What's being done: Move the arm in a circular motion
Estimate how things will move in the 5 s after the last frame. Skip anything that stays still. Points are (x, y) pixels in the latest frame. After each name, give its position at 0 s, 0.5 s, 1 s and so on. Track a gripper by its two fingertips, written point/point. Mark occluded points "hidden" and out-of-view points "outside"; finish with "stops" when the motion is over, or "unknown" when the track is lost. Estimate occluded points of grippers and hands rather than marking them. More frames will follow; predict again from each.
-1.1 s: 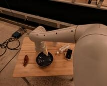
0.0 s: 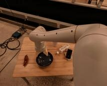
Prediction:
robot's right gripper: (38, 56)/(48, 55) (38, 56)/(48, 55) (38, 56)/(48, 55) (40, 55)/(51, 54) (49, 51)/(59, 52) (56, 46)/(66, 47) (57, 41)/(66, 42) (51, 39)/(59, 39) (43, 40)/(51, 39) (36, 46)/(44, 44) (37, 52)/(46, 50)

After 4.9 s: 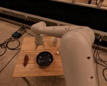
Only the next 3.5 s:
robot's right gripper: (36, 51)/(45, 49) (44, 52)/(54, 52) (56, 48)/(66, 49) (57, 42)/(66, 42) (49, 40)/(57, 39) (39, 44)/(47, 41) (34, 52)/(42, 47) (39, 55)/(49, 51)

